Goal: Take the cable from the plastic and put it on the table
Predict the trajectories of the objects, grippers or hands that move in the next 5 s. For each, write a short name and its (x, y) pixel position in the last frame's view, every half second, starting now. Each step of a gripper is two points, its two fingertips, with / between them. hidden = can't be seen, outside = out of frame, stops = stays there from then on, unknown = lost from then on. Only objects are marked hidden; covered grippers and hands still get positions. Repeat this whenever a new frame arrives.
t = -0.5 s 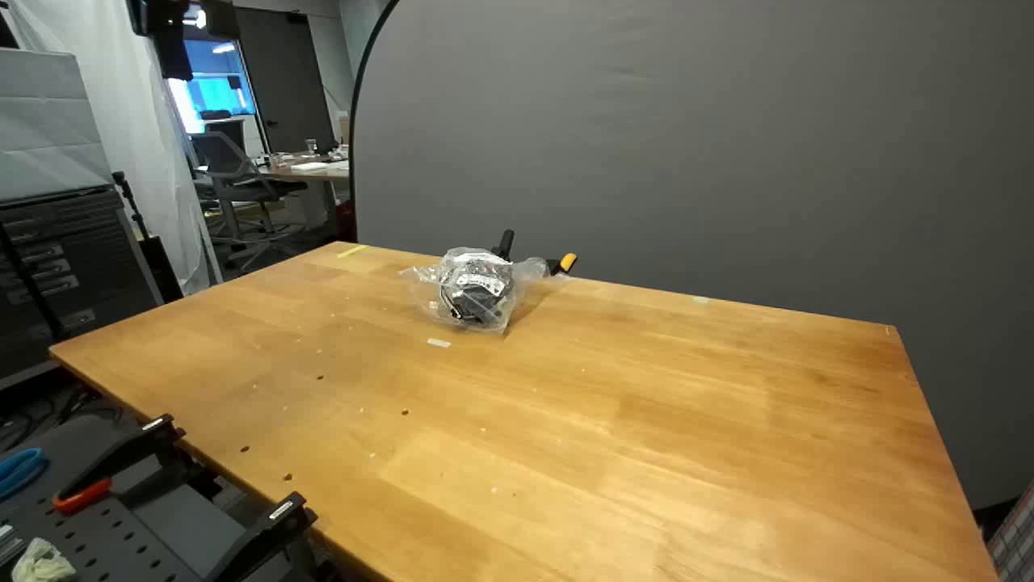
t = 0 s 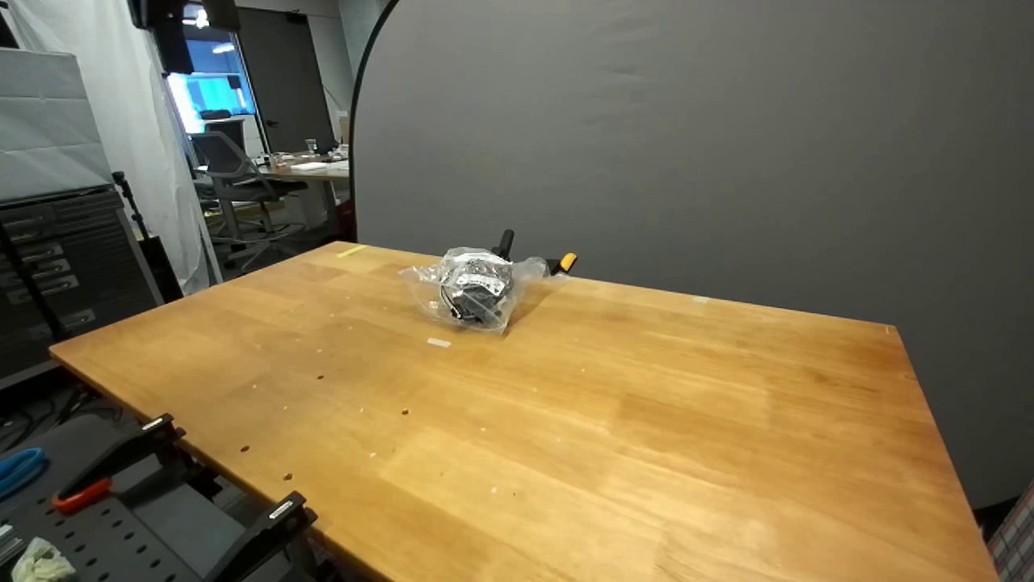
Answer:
gripper: (230, 25)/(187, 68) (285, 96)/(239, 123) (338, 212)/(291, 219) (402, 272)/(361, 263) (424, 310)/(383, 297) (444, 323)/(401, 315) (455, 318)/(412, 314) (452, 304)/(409, 306) (462, 302)/(418, 306) (472, 291)/(435, 296) (478, 302)/(459, 303)

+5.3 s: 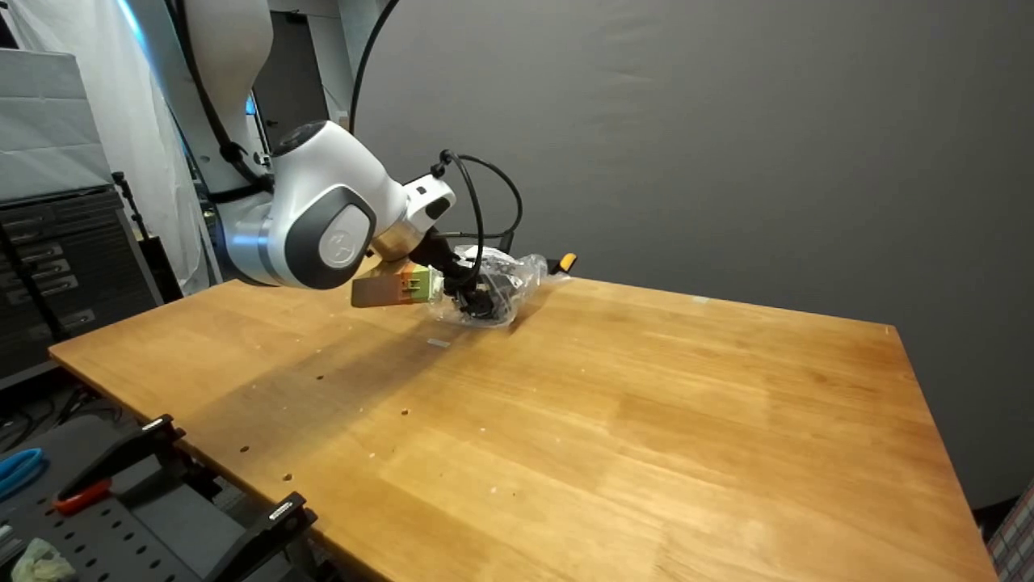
black cable harness: (480, 291) (463, 299) (413, 318) (350, 323) (283, 272) (296, 259) (348, 285) (379, 299) (424, 314) (453, 344) (470, 362)
clear plastic bag: (486, 286) (479, 295) (470, 299) (464, 301) (464, 301) (464, 301) (466, 301) (483, 300) (506, 292) stops
gripper: (474, 300)/(469, 301) (450, 307)/(445, 307) (400, 329)/(395, 329) (318, 315)/(313, 314) (252, 244)/(249, 240) (260, 236)/(258, 232) (330, 287)/(328, 284) (388, 307)/(384, 304) (439, 300)/(435, 298) (480, 310)/(458, 301) (506, 282)/(469, 267)

